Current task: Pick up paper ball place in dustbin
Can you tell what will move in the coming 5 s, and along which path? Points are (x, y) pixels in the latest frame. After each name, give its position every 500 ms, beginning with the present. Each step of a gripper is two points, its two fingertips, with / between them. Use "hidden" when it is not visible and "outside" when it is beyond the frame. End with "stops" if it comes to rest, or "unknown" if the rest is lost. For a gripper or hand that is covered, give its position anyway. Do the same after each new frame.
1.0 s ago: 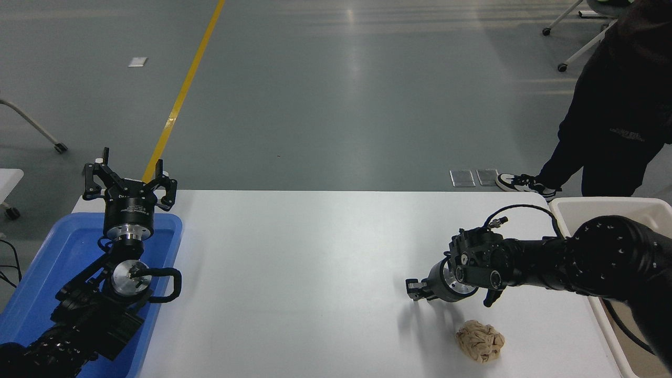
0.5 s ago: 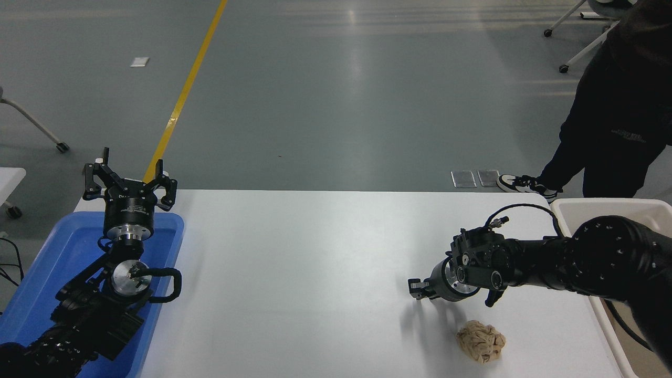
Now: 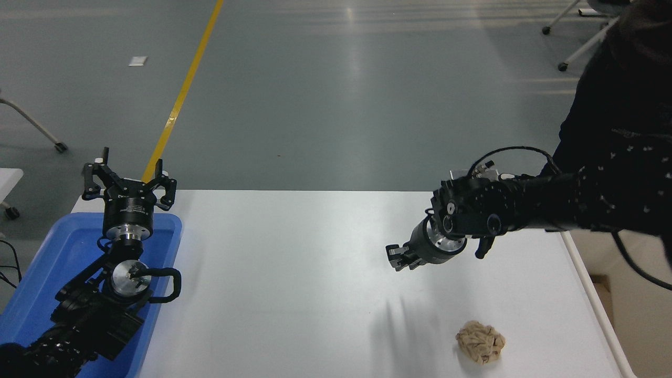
crumpled brown paper ball: (480, 342) (480, 342) (480, 342) (480, 342) (480, 342) (480, 342) (478, 342) (479, 334) (515, 286) (548, 207) (609, 184)
robot's right gripper: (407, 267)/(407, 267) (426, 188)/(478, 187) (500, 195)/(559, 193) (532, 282)/(589, 273) (478, 319)/(524, 314) (465, 336)/(506, 331) (464, 345)/(493, 341) (474, 339)/(474, 339) (518, 288)/(518, 288) (545, 207)/(545, 207) (613, 184)/(613, 184)

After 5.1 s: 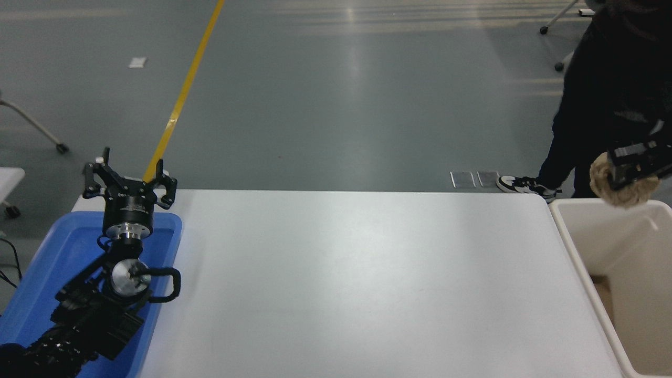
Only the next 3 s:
crumpled brown paper ball: (624, 178) hidden hidden (647, 301) (640, 302) hidden hidden
robot's right gripper: (643, 175)/(643, 175) outside outside (633, 291)/(669, 317) (626, 278)/(669, 310) (613, 245)/(661, 268) (554, 207)/(603, 215)

